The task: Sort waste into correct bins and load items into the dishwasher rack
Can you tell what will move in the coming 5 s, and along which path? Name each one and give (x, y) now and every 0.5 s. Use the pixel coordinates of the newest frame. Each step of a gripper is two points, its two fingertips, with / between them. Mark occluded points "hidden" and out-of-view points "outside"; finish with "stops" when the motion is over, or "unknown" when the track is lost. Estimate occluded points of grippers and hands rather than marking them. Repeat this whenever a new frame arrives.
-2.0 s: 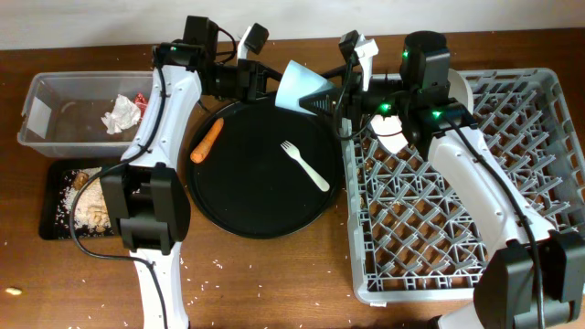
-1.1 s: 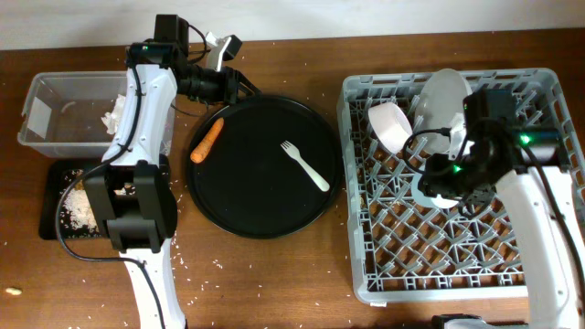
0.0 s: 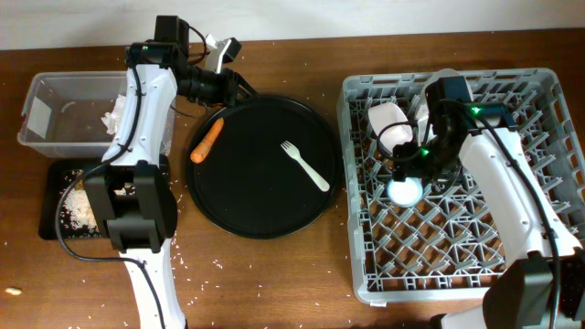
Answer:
white plastic fork: (305, 166) (305, 166) (306, 168) (308, 174) (310, 180) (311, 179) (275, 208) (186, 283) (168, 298) stops
orange carrot: (207, 141) (207, 141) (208, 142) (209, 150) (211, 157) (210, 159) (210, 159) (212, 160) (212, 160) (213, 158) (214, 152)
round black tray: (264, 166) (264, 166) (264, 168) (266, 177) (267, 186) stops
robot's left gripper: (252, 97)/(259, 96) (220, 103)/(229, 101) (187, 100)/(202, 96) (189, 100)/(204, 97) (205, 106)/(223, 105) (200, 99)/(221, 99) (200, 99)/(222, 99) (197, 97)/(220, 98) (192, 97)/(226, 98) (192, 122)/(222, 128) (209, 152)/(237, 164)
robot's right gripper: (394, 176)/(429, 178) (303, 139)/(334, 125) (298, 170)/(312, 154) (313, 180)/(313, 180) (294, 152)/(312, 139) (289, 179)/(302, 165) (301, 173)/(302, 172) (309, 129)/(322, 119) (296, 138)/(314, 126) (294, 124)/(316, 119) (311, 118)/(334, 116)

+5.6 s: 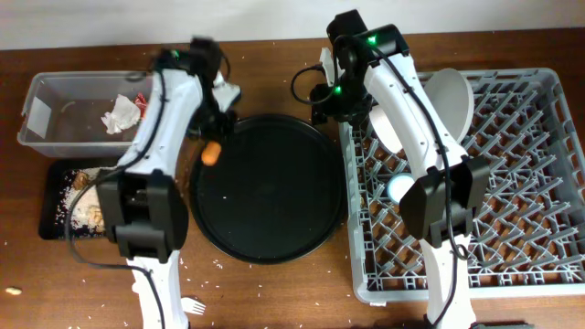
orange carrot: (216, 144) (182, 162) (148, 180) (122, 194) stops
robot's left gripper: (217, 146)/(223, 148) (124, 180)/(131, 178) (111, 196)/(145, 178) (91, 164)/(131, 144) (130, 125)/(175, 113) (130, 114)/(177, 103) (130, 114)/(177, 103) (130, 114)/(177, 103) (130, 114)/(177, 103) (130, 114)/(177, 103) (130, 141)/(185, 146)
robot's right gripper: (313, 122)/(337, 119) (312, 122)/(338, 119) (312, 122)/(338, 119) (300, 130)/(326, 124) (330, 102)/(365, 91) (408, 102)/(477, 89) (417, 62)/(487, 56) (444, 128)/(506, 125) (401, 202)/(448, 193) stops

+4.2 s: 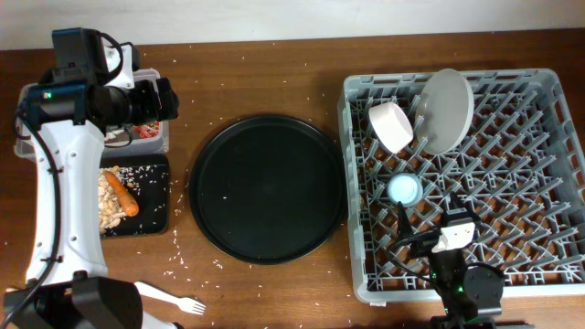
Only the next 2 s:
robot's left gripper: (130, 113)/(177, 103) (126, 100)/(175, 92) (141, 188)/(194, 191) (140, 211)/(191, 209) (140, 211)/(191, 209)

